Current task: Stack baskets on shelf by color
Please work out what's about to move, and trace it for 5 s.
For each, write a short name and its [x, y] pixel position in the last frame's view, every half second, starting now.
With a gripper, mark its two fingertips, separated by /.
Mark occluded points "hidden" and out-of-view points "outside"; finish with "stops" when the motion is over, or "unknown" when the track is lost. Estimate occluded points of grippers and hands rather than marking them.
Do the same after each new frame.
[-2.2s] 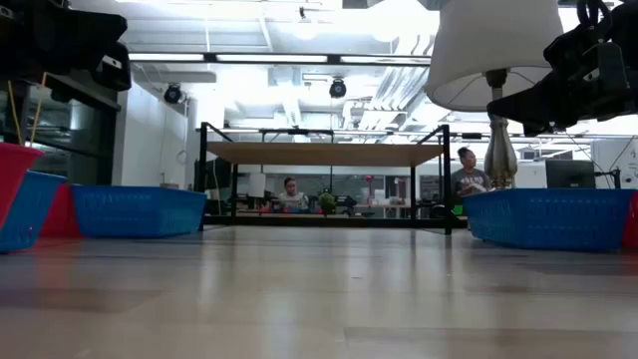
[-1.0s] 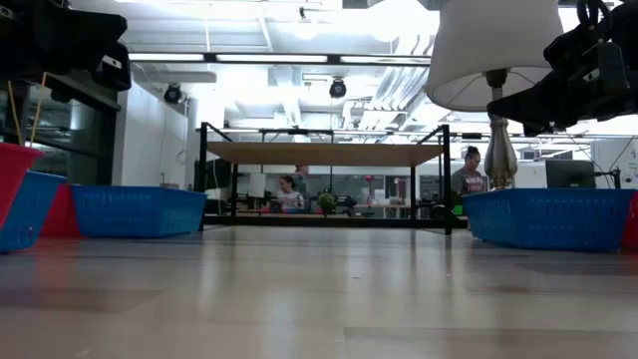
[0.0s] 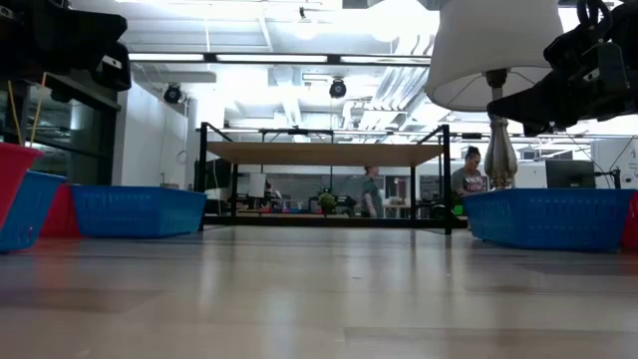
robot's left gripper: [126, 10]/[126, 10] [126, 10]/[126, 10] [126, 10]/[126, 10] [126, 10]/[126, 10] [126, 10]/[126, 10] [126, 10]/[126, 10] [126, 10]/[126, 10] outside outside [190, 36]/[177, 14] [159, 125]/[137, 115]

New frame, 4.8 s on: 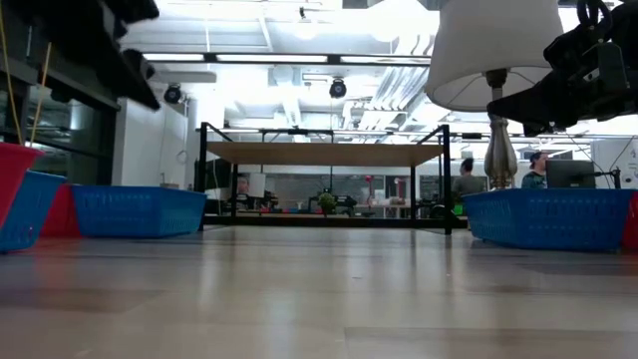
blue plastic basket: [139, 211] [139, 211] [139, 211] [139, 211] [133, 211] [147, 186] [179, 126] [210, 65] [226, 51] [241, 58] [256, 100]
robot's left gripper: [162, 100]/[143, 80] [156, 152]/[133, 154] [132, 193]/[102, 202] [127, 200]/[102, 209] [104, 207]/[99, 208] [119, 181]/[119, 181] [148, 125]/[148, 125] [186, 38]/[186, 38] [214, 71]/[214, 71] [242, 41]/[242, 41] [248, 98]/[248, 98]

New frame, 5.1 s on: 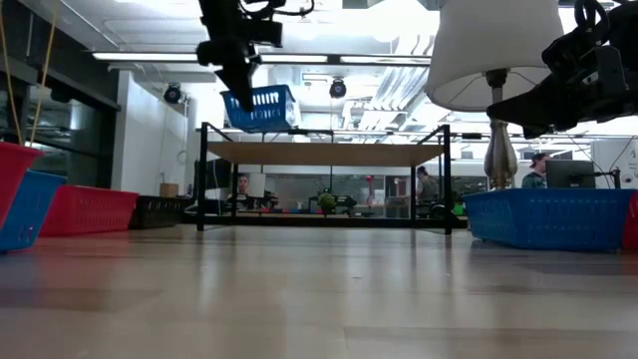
blue plastic basket: [259, 109] [259, 116] [256, 122] [250, 129] stops
robot's left gripper: [252, 102]/[252, 102] [254, 109]/[254, 109] [244, 119]/[244, 119] [237, 127]/[237, 127] [234, 120]/[230, 121] [225, 65]/[222, 65] outside outside outside [179, 39]/[163, 21] [180, 39]/[165, 21]
robot's right gripper: [488, 114]/[488, 114] [488, 113]/[488, 113] [488, 113]/[488, 113] [488, 113]/[488, 113] [488, 114]/[488, 114] [488, 113]/[488, 113] [488, 113]/[488, 114] [488, 113]/[488, 114] [488, 113]/[488, 113] [489, 52]/[489, 52] [487, 121]/[486, 122]

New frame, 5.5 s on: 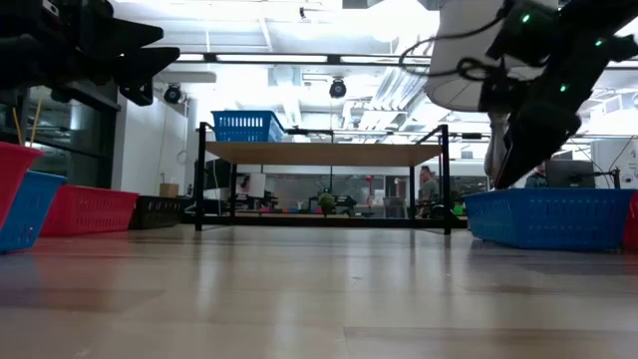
blue plastic basket: [549, 218] [549, 218] [455, 123] [300, 2] [287, 26] [274, 50] [261, 74] [264, 91] [267, 93] [267, 98] [260, 119]
robot's left gripper: [182, 41]/[167, 24] [182, 41]/[167, 24] [182, 35]/[169, 17] [180, 28]/[166, 9] [174, 20]/[156, 0] [172, 17]/outside stops
robot's right gripper: [500, 188]/[498, 188] [504, 215]/[501, 212] [431, 108]/[431, 108] outside [264, 44]/[264, 44] [279, 62]/[279, 62] [280, 65]/[280, 65] [281, 83]/[281, 83] [283, 86]/[283, 86] [282, 86]/[282, 86] [281, 68]/[283, 74]

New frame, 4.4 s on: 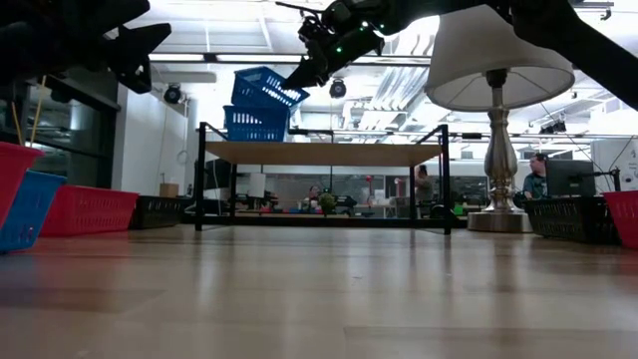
blue plastic basket: [256, 125] [260, 126] [260, 126] [260, 126] [260, 126] [260, 126] [260, 126] [258, 126] [247, 125] [241, 125] [241, 125]
blue plastic basket: [268, 93] [260, 119] [260, 119] [260, 119] [260, 119] [260, 119] [260, 120] [258, 120] [247, 119] [241, 119] [241, 119]
robot's right gripper: [282, 86]/[282, 86] [279, 75]/[281, 80] [283, 77]/[284, 78] [266, 84]/[266, 84] [279, 108]/[279, 108] [310, 97]/[310, 97] [315, 106]/[315, 106] [297, 129]/[297, 129] [283, 124]/[283, 124] [279, 124]/[279, 124] [333, 120]/[333, 120]

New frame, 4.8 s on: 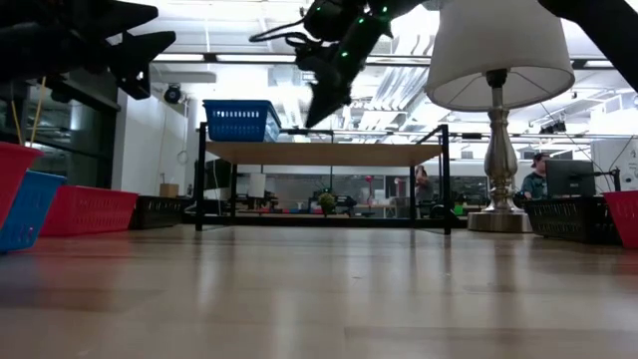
blue plastic basket: [16, 210] [16, 210] [16, 210] [16, 210] [16, 210] [30, 198] [100, 134] [169, 70] [231, 30] [250, 75] [240, 83]
robot's left gripper: [177, 23]/[162, 2] [177, 24]/[162, 3] [175, 21]/outside [183, 19]/outside [89, 119]/[43, 96] [8, 187]/outside outside [188, 6]/[188, 6] [211, 28]/[211, 28] [232, 67]/[232, 67] [220, 76]/[220, 76]
robot's right gripper: [309, 127]/[309, 127] [381, 98]/[381, 98] outside outside outside outside outside [445, 6]/[445, 6] [445, 2]/[445, 2] [440, 8]/[440, 8] [440, 9]/[440, 9]

